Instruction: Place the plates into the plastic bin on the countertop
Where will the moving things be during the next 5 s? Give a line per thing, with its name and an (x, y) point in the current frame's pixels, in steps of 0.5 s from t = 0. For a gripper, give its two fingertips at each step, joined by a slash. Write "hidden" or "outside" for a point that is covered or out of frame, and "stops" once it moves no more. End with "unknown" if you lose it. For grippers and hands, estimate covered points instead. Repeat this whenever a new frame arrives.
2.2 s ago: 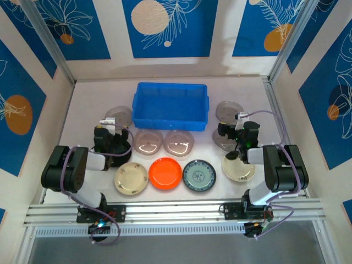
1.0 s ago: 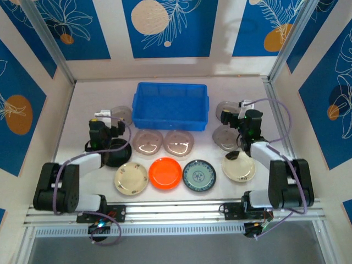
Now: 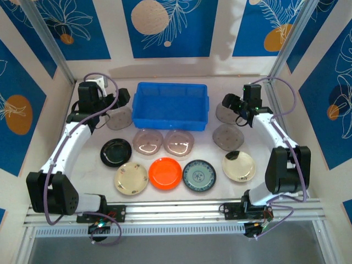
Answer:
clear glass plate: (229, 113) (229, 113) (229, 113) (229, 113) (229, 112) (232, 106) (224, 94) (189, 87) (177, 95) (180, 95) (185, 100)
robot's left gripper: (108, 99)/(126, 93) (115, 97)/(131, 92) (122, 99)/(136, 94) (125, 100)/(139, 95) (127, 101)/(141, 96) (130, 99)/(144, 94) (133, 95)/(147, 93) (142, 91)/(153, 87) (160, 93)/(167, 90) (168, 93)/(169, 93) (175, 103)/(175, 103)
robot's right gripper: (228, 101)/(242, 108) (243, 105)/(251, 111) (243, 114)/(248, 118) (240, 119)/(245, 123) (240, 119)/(243, 121) (242, 118)/(242, 118) (245, 91)/(245, 91) (203, 92)/(204, 92) (191, 98)/(191, 98) (192, 97)/(194, 98) (219, 91)/(227, 97)

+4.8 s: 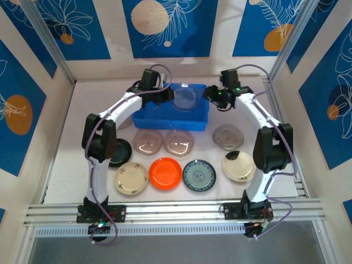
clear glass plate: (185, 98) (186, 103) (187, 108) stops
robot's left gripper: (174, 97)/(174, 97) (176, 103)/(177, 103) (178, 107)/(179, 107) (174, 107)/(183, 104) (162, 93)/(179, 92) (197, 112)/(211, 115) (211, 149)/(220, 154) (218, 158)/(225, 160) (221, 160)/(228, 162) stops
robot's right gripper: (205, 96)/(213, 101) (218, 94)/(226, 100) (218, 102)/(225, 107) (218, 102)/(225, 107) (218, 100)/(226, 104) (231, 100)/(239, 105) (237, 106)/(244, 112) (244, 106)/(249, 112) (248, 107)/(252, 113) stops

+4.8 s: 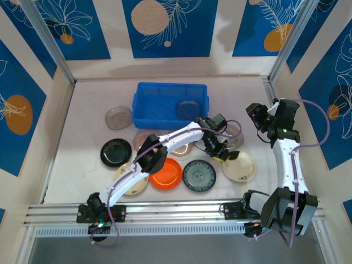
cream plate with dark patch: (239, 167) (239, 168) (238, 163) (215, 136) (196, 114) (196, 112) (193, 108) (190, 104) (176, 99) (163, 99) (159, 102)
robot's left gripper: (223, 162)/(226, 163) (225, 163)/(225, 163) (223, 156)/(224, 156) (190, 130)/(190, 130) (181, 116)/(181, 116) (181, 116)/(181, 116) (181, 115)/(181, 115) (176, 113)/(178, 112) (137, 102)/(152, 98) (134, 104)/(149, 100) (134, 106)/(149, 101)
robot's right gripper: (248, 109)/(252, 115) (246, 109)/(250, 115) (246, 107)/(251, 113) (235, 107)/(240, 111) (207, 113)/(211, 114) (212, 109)/(219, 110) (208, 110)/(212, 111) (206, 107)/(207, 107) (186, 93)/(187, 93) (173, 96)/(174, 97) (170, 100)/(170, 101)

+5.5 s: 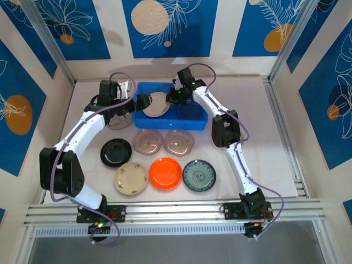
clear glass plate: (119, 118) (119, 118) (119, 118) (119, 118) (119, 118) (119, 118) (119, 118) (119, 118) (119, 117) (120, 115) (115, 109)
robot's left gripper: (134, 106)/(148, 102) (134, 107)/(148, 102) (133, 107)/(148, 102) (114, 110)/(129, 103) (99, 122)/(112, 114) (102, 130)/(110, 123) (105, 129)/(109, 126) (106, 129)/(109, 125) (107, 125)/(109, 121) (109, 124)/(110, 122) (107, 121)/(108, 121)
robot's right gripper: (167, 102)/(167, 102) (166, 103)/(169, 104) (167, 103)/(172, 104) (167, 83)/(171, 84) (170, 92)/(174, 93) (169, 93)/(174, 94) (170, 93)/(174, 94) (170, 94)/(174, 95) (171, 93)/(174, 94) (173, 94)/(176, 95) (173, 95)/(177, 96)

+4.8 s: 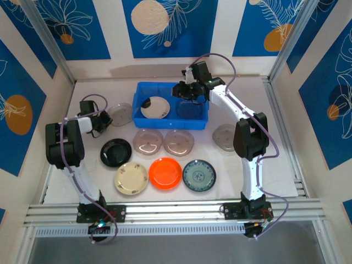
clear glass plate: (120, 114) (106, 101) (141, 92) (155, 94) (158, 93) (162, 93) (171, 97) (185, 103) (189, 107) stops
robot's left gripper: (111, 122)/(111, 121) (94, 108)/(94, 108) (128, 96)/(129, 96) (143, 94)/(143, 94) (143, 95)/(145, 95) (146, 96)/(147, 96) (164, 95)/(165, 94) (172, 103)/(173, 103) (178, 106)/(178, 106) stops
robot's right gripper: (173, 94)/(176, 95) (175, 94)/(179, 95) (165, 89)/(174, 90) (166, 93)/(173, 94) (170, 95)/(171, 95) (171, 96)/(179, 98) (206, 91)/(214, 95) (212, 101)/(220, 105) stops

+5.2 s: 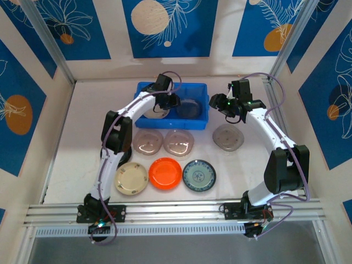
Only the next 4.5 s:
robot's left gripper: (175, 106)/(179, 105) (173, 107)/(177, 106) (164, 93)/(181, 92) (165, 94)/(182, 93) (167, 106)/(183, 107) (166, 111)/(182, 112) stops
robot's right gripper: (212, 103)/(220, 108) (211, 104)/(219, 108) (209, 108)/(218, 112) (203, 131)/(212, 134) (201, 149)/(210, 151) (204, 159)/(213, 161) (210, 167)/(218, 170) (210, 172)/(216, 174) (212, 174)/(215, 175) (212, 172)/(213, 173)

